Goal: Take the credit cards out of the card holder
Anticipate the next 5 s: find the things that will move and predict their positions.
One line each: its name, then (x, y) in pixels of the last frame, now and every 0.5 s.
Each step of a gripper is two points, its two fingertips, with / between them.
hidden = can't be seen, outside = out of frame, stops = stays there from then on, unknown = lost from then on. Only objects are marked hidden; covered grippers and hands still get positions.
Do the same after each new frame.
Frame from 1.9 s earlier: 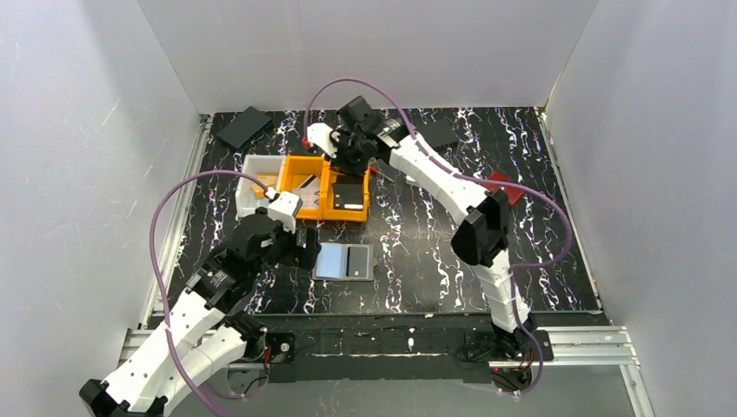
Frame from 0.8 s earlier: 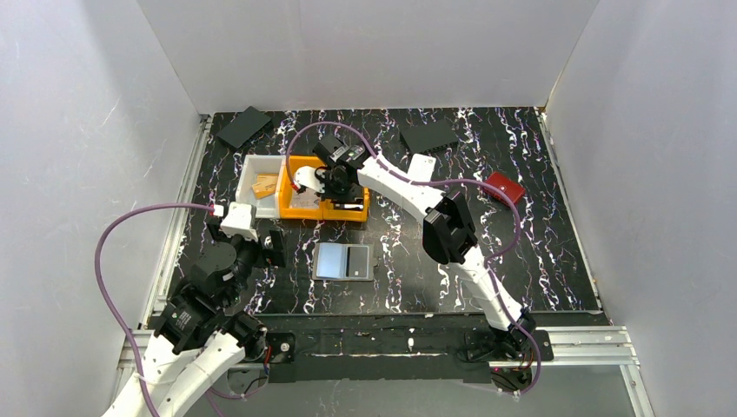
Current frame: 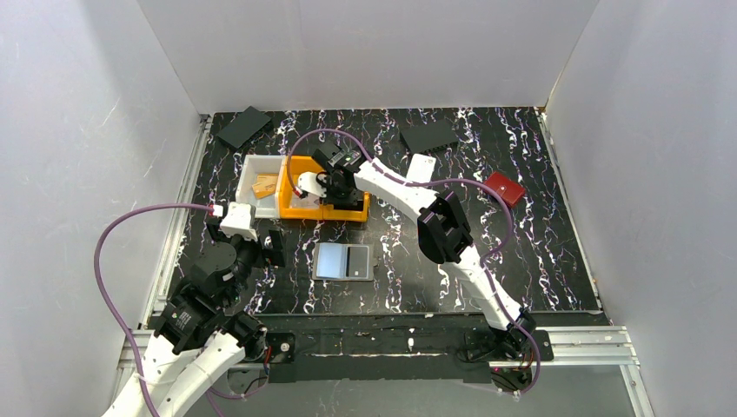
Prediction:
robot's left gripper: (248, 224)/(286, 231) (248, 224)/(286, 231) (248, 224)/(286, 231) (266, 226)/(300, 237) (314, 250)/(338, 256) (331, 274)/(354, 274) (333, 274)/(360, 274) (334, 270)/(361, 271) (335, 270)/(362, 271) (342, 267)/(364, 268) (343, 266)/(364, 267)
robot's right gripper: (348, 205)/(348, 198) (350, 202)/(351, 188) (351, 199)/(352, 183) (349, 192)/(351, 173) (391, 223)/(395, 203) (405, 234)/(411, 220) (404, 232)/(410, 218) (403, 235)/(408, 223) (389, 241)/(396, 234) (378, 245)/(385, 242) (380, 244)/(383, 243)

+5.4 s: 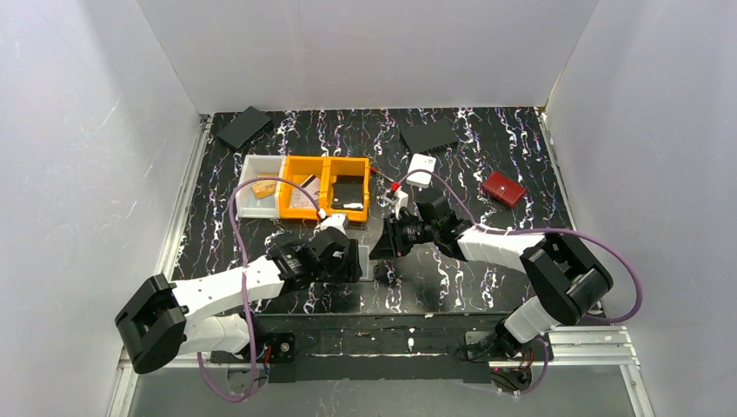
robot's left gripper: (344, 270)/(360, 272) (338, 260)/(347, 260) (344, 262)/(349, 262) (345, 263)/(351, 263) (347, 266)/(352, 266) (349, 268)/(355, 268) (352, 269)/(357, 268) (351, 268)/(361, 267) stops
robot's right gripper: (370, 255)/(373, 253) (353, 252)/(356, 250) (360, 261)/(365, 259) (363, 258)/(369, 256) (362, 259)/(369, 257) (363, 257)/(370, 257) (365, 254)/(370, 255) (363, 251)/(367, 252) (364, 252)/(367, 253) (362, 251)/(365, 252) (364, 256)/(369, 257)

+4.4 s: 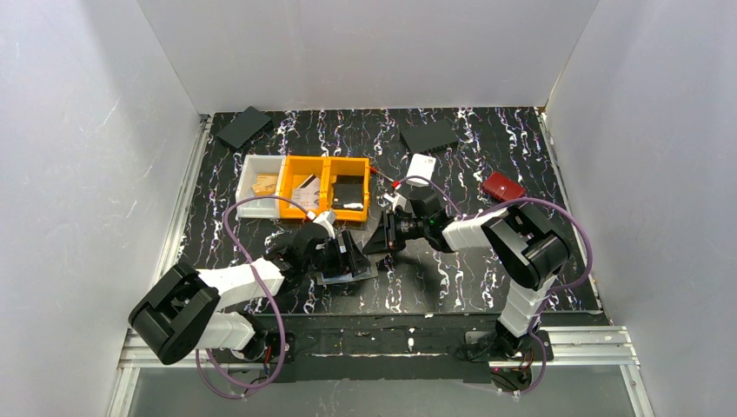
robot's left gripper: (352, 268)/(369, 265) (355, 268)/(366, 266) (354, 268)/(366, 266) (355, 268)/(364, 267) (356, 268)/(363, 266) (356, 268)/(363, 266) (347, 273)/(363, 268) (349, 268)/(357, 265) stops

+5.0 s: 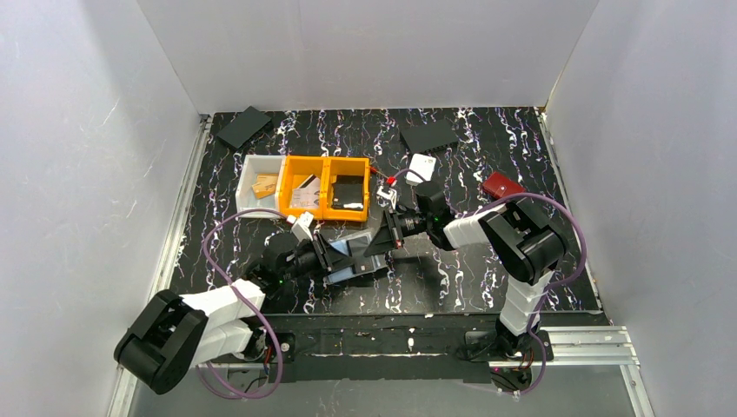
black credit card: (363, 253) (359, 259) (356, 264) (351, 267) (347, 264) (348, 268) (361, 270) (371, 271) (375, 261) (375, 251) (370, 240)
robot's left gripper: (354, 262)/(355, 261) (351, 265)/(351, 265) (346, 270)/(346, 270) (341, 271)/(341, 271) (338, 268)/(338, 268) (341, 270)/(341, 270) (357, 270)/(357, 270) (364, 272)/(364, 272) (342, 258)/(353, 263) (347, 261)/(359, 259) (363, 251)/(368, 249)
robot's right gripper: (364, 253)/(364, 253) (364, 257)/(364, 257) (365, 264)/(365, 264) (369, 267)/(369, 267) (373, 261)/(375, 261) (379, 249)/(383, 239) (388, 265)/(382, 247) (377, 273)/(376, 271) (380, 260)/(380, 260) (378, 251)/(378, 251) (372, 237)/(372, 237)

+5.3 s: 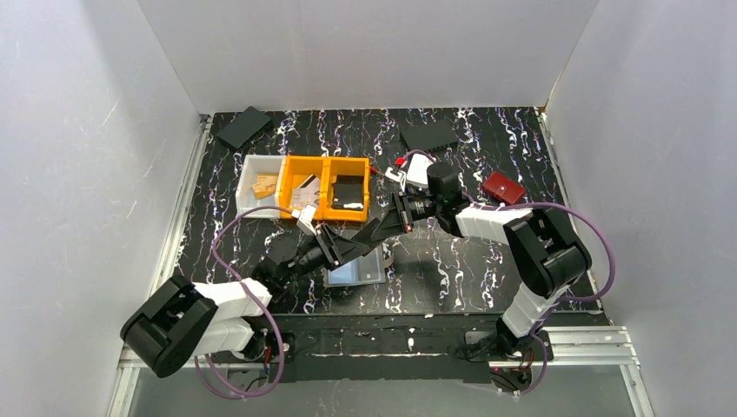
black credit card: (367, 235) (372, 238) (375, 255) (373, 269) (371, 248) (354, 212) (339, 191) (344, 190) (344, 200) (345, 199) (348, 195)
robot's left gripper: (364, 250)/(368, 248) (367, 245)/(367, 245) (369, 263)/(369, 263) (369, 272)/(369, 272) (369, 274)/(369, 274) (303, 226)/(329, 242) (263, 224)/(298, 235) (257, 224)/(292, 233) stops
robot's right gripper: (372, 237)/(372, 237) (371, 237)/(372, 236) (387, 249)/(381, 233) (394, 271)/(387, 263) (382, 266)/(382, 266) (378, 241)/(378, 241) (342, 189)/(342, 189) (347, 186)/(347, 186) (348, 192)/(348, 192) (349, 201)/(349, 201) (353, 190)/(353, 189)

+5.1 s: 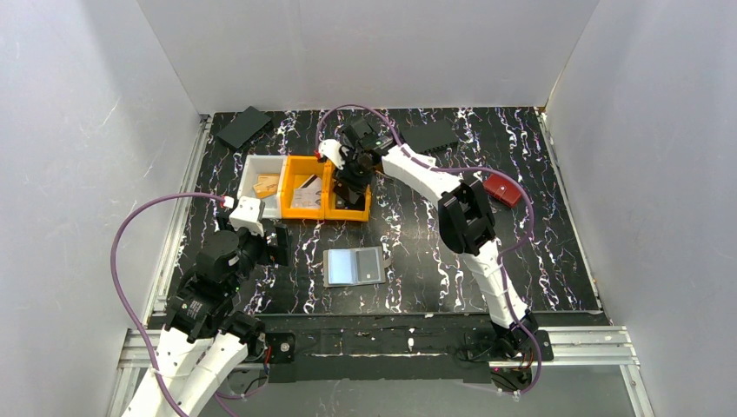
robot's left gripper: (257, 224)/(292, 233) (262, 223)/(296, 234) (308, 245)/(331, 252) (315, 271)/(336, 267) (308, 252)/(330, 251) (292, 205)/(320, 208) (288, 211)/(316, 217) (287, 215)/(315, 222) (285, 219)/(312, 226) stops
robot's right gripper: (353, 189)/(357, 177) (355, 178)/(362, 160) (434, 192)/(451, 165) (465, 213)/(489, 196) (496, 194)/(523, 194) (502, 182)/(529, 184) (513, 168)/(541, 178) (515, 168)/(545, 177) (517, 165)/(546, 174) stops

